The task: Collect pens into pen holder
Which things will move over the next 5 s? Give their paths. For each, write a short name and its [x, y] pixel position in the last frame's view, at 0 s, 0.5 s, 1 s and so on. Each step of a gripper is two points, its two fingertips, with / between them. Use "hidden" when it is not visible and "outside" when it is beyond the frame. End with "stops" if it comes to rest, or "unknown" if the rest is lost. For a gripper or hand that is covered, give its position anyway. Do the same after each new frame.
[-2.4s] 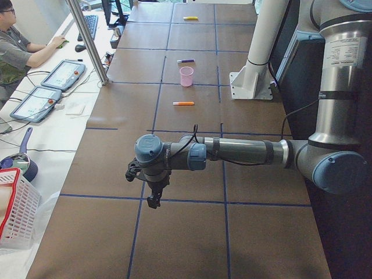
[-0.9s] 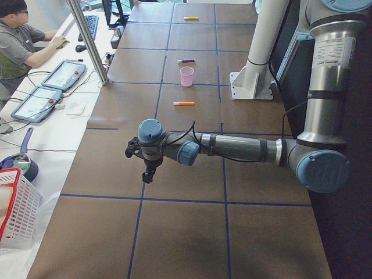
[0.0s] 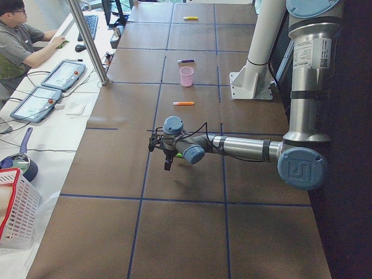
green pen: [178, 155] [178, 155] [178, 155] [175, 148] [170, 136] [165, 125] [166, 106] [172, 83] [178, 64] [180, 63] [181, 65]
robot's left gripper: [169, 169]/[172, 154] [172, 163]/[176, 149] [173, 161]/[176, 152] [173, 157]/[174, 154] [172, 155]/[173, 152] [163, 133]/[164, 130] [159, 106]/[161, 104] [168, 81]/[169, 79] [175, 63]/[175, 61] [175, 60]/[175, 59] [179, 64]/[179, 63]

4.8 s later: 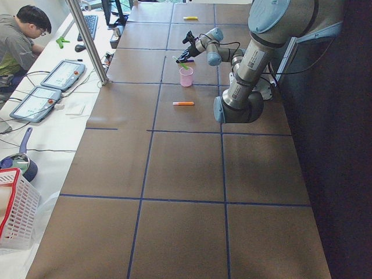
green pen: [181, 63] [182, 67] [184, 71] [185, 75] stops
robot's left gripper: [177, 62]/[177, 61] [179, 66]/[180, 64] [179, 67]/[183, 60] [180, 71]/[184, 63] [178, 86]/[183, 77] [177, 93]/[181, 83] stops
robot's right gripper: [191, 1]/outside [191, 1]/outside [191, 1]/outside [191, 1]/outside [191, 2]/outside [188, 9]/[187, 4] [185, 16]/[185, 11] [187, 17]/[187, 14] [187, 19]/[187, 15] [187, 19]/[187, 17] [186, 19]/[186, 18]

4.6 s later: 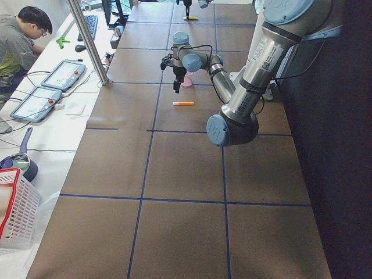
yellow pen: [191, 18] [185, 16] [179, 14] [173, 16] [168, 27] hidden hidden hidden hidden hidden hidden
robot's right gripper: [187, 19]/[187, 17] [185, 19]/[185, 18] [179, 16]/[178, 15] [167, 14]/[167, 13] [161, 23]/[160, 22] [162, 39]/[161, 38] [173, 53]/[173, 52] [184, 60]/[183, 59] [185, 61]/[184, 60] [183, 60]/[182, 59] [182, 61]/[181, 60]

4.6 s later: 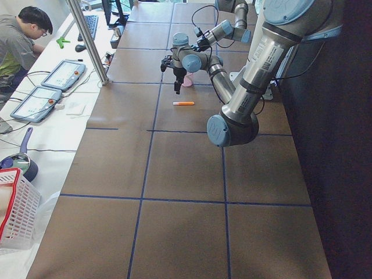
orange pen: [184, 103] [184, 103] [184, 103] [184, 103] [184, 103] [184, 103] [184, 103] [184, 103] [184, 103] [183, 101] [181, 88]
robot's left gripper: [178, 94]/[182, 84] [178, 94]/[182, 84] [178, 94]/[182, 84] [181, 96]/[184, 86] [182, 101]/[183, 91] [180, 105]/[180, 97] [180, 107]/[180, 100] [179, 107]/[180, 102] [180, 107]/[180, 103] [180, 104]/[180, 102] [177, 91]/[177, 89]
robot's right gripper: [183, 60]/[182, 59] [182, 62]/[181, 60] [184, 63]/[182, 57] [182, 57]/[181, 51] [180, 48]/[180, 42] [178, 40]/[178, 35] stops

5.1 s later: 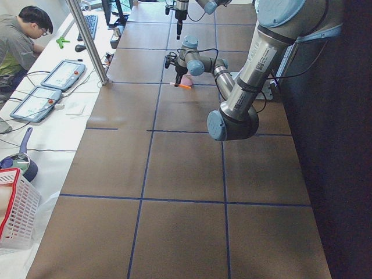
orange pen: [181, 85] [182, 76] [184, 66] [183, 63] [182, 64] [183, 67] [184, 69] stops
robot's left gripper: [176, 86]/[177, 84] [177, 69]/[178, 67] [180, 63]/[181, 61] [179, 60]/[180, 58] [179, 63]/[180, 62] [178, 62]/[182, 57] [177, 63]/[183, 54] [178, 68]/[183, 59] [181, 78]/[184, 68] [183, 81]/[185, 71] [184, 81]/[186, 70]
robot's right gripper: [178, 40]/[179, 34] [178, 40]/[179, 34] [178, 40]/[179, 34] [178, 40]/[179, 34] [178, 40]/[179, 35] [178, 40]/[179, 35] [179, 41]/[179, 35] [180, 43]/[180, 37] [183, 49]/[183, 43] [184, 57]/[183, 49] [181, 62]/[180, 56]

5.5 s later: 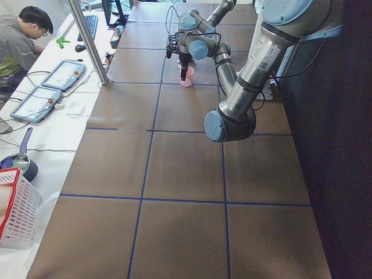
purple pen: [185, 61] [185, 61] [185, 61] hidden hidden hidden hidden hidden hidden hidden [187, 69]
robot's right gripper: [181, 63]/[181, 58] [182, 63]/[182, 59] [183, 63]/[182, 60] [183, 62]/[183, 61] [180, 56]/[180, 55] [173, 49]/[173, 48] [175, 52]/[176, 51] [179, 55]/[179, 54] [179, 60]/[180, 59] [182, 63]/[183, 61] [184, 62]/[186, 58]

